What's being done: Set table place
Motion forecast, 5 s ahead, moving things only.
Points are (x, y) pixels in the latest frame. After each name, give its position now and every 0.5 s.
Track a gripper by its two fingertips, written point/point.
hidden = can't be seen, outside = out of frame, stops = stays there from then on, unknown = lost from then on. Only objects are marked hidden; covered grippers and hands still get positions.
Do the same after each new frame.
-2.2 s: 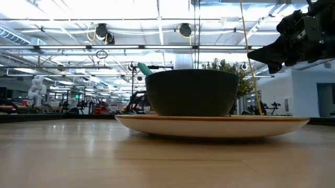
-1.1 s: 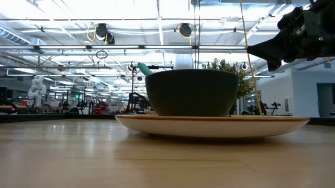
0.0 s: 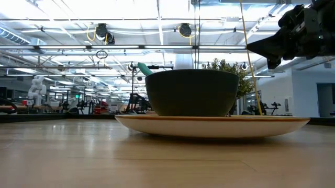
robot's left gripper: outside outside outside outside outside (115, 18)/(115, 18) (99, 28)/(99, 28) (85, 39)/(85, 39) (76, 43)/(75, 43) (79, 35)/(79, 35) (82, 41)/(82, 40)
robot's right gripper: (249, 57)/(249, 57) (249, 58)/(249, 58) (249, 61)/(249, 61) (249, 64)/(249, 64) (249, 66)/(249, 66) (249, 70)/(249, 70) (248, 67)/(248, 67) (250, 55)/(250, 55) (255, 50)/(255, 50) (260, 39)/(260, 39) (250, 50)/(250, 50)

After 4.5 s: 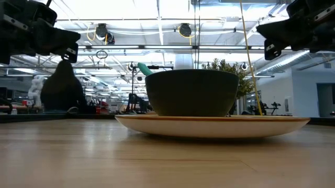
robot's left gripper: (79, 35)/(79, 35) (82, 41)/(82, 40) (88, 43)/(87, 42) (90, 29)/(90, 29) (91, 30)/(91, 30) (90, 39)/(90, 39) (90, 45)/(90, 45) (88, 39)/(88, 39) (88, 40)/(88, 40) (87, 48)/(87, 48) (87, 47)/(87, 47)
robot's right gripper: (260, 39)/(260, 39) (250, 50)/(250, 50) (251, 56)/(251, 56) (266, 30)/(266, 30) (256, 40)/(256, 40) (248, 36)/(248, 36) (251, 23)/(251, 23) (262, 20)/(262, 20) (260, 29)/(260, 29) stops

